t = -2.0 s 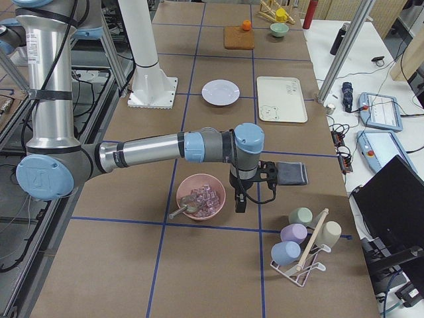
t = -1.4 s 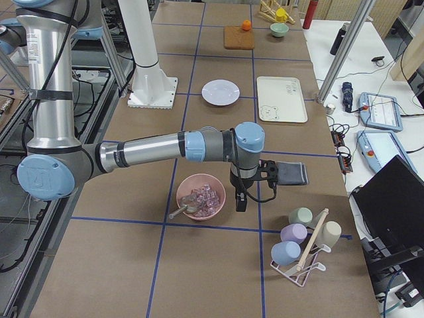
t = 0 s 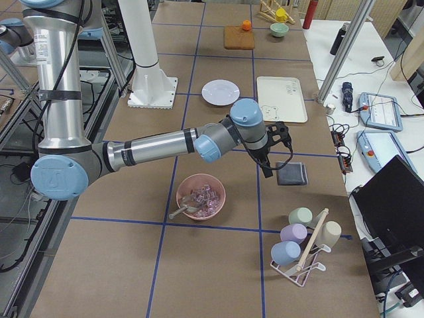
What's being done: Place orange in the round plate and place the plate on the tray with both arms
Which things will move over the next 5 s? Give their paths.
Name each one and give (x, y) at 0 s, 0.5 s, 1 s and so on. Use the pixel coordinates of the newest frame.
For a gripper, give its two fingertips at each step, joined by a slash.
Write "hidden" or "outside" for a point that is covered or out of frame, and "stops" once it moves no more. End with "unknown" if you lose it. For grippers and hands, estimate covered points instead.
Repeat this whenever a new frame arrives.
robot's left gripper: outside (248, 0)/(243, 6) (248, 16)/(243, 22) (248, 22)/(244, 27) (247, 24)/(243, 30) (248, 26)/(245, 30) (253, 26)/(252, 29) (247, 46)/(248, 51) (235, 71)/(236, 77) (224, 86)/(225, 93) (222, 88)/(223, 96)
robot's right gripper: (261, 156)/(269, 176) (255, 133)/(259, 150) (252, 128)/(254, 144) (251, 129)/(254, 144) (251, 129)/(254, 144) (251, 129)/(254, 145) (251, 126)/(254, 142) (254, 118)/(251, 134) (254, 115)/(249, 131) stops

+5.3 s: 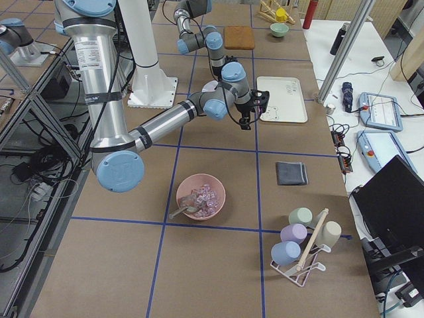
orange: hidden hidden (223, 91) (223, 91) (223, 91) (223, 91) (223, 91) (225, 91) (230, 87) (236, 84) (246, 81)
white round plate: (221, 92) (221, 92) (221, 92) (221, 92) (221, 92) (221, 92) (221, 92) (222, 92) (227, 88) (232, 84) (242, 80)
robot's left gripper: (222, 85)/(223, 94) (237, 61)/(237, 70) (255, 31)/(252, 39) (257, 10)/(254, 18) outside outside outside outside outside outside outside
robot's right gripper: (253, 113)/(249, 129) (251, 105)/(245, 121) (241, 91)/(233, 107) (228, 87)/(219, 101) (217, 85)/(208, 98) (216, 89)/(209, 99) (215, 93)/(207, 103) (216, 95)/(210, 103) (216, 97)/(214, 100) (224, 92)/(223, 93) (232, 82)/(232, 83)

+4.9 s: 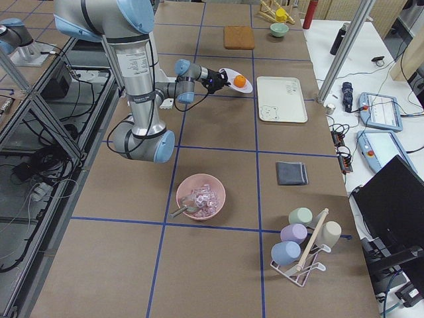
orange: (240, 81) (261, 79) (282, 81) (293, 89) (292, 91) stops
white round plate: (236, 81) (258, 79) (278, 80) (289, 88) (287, 90) (286, 93) stops
robot's right gripper: (229, 85)/(229, 86) (244, 77)/(243, 78) (271, 83)/(271, 84) (280, 92)/(280, 92) (271, 92)/(267, 97) (277, 84)/(269, 97) (287, 93)/(284, 106) (296, 127)/(300, 142) (276, 170)/(283, 190) (243, 183)/(250, 204) (229, 193)/(235, 214)

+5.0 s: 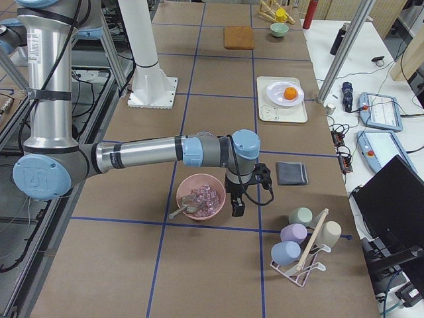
robot's right gripper: (229, 193)/(235, 214) (226, 195)/(231, 217) (226, 192)/(230, 214) stops

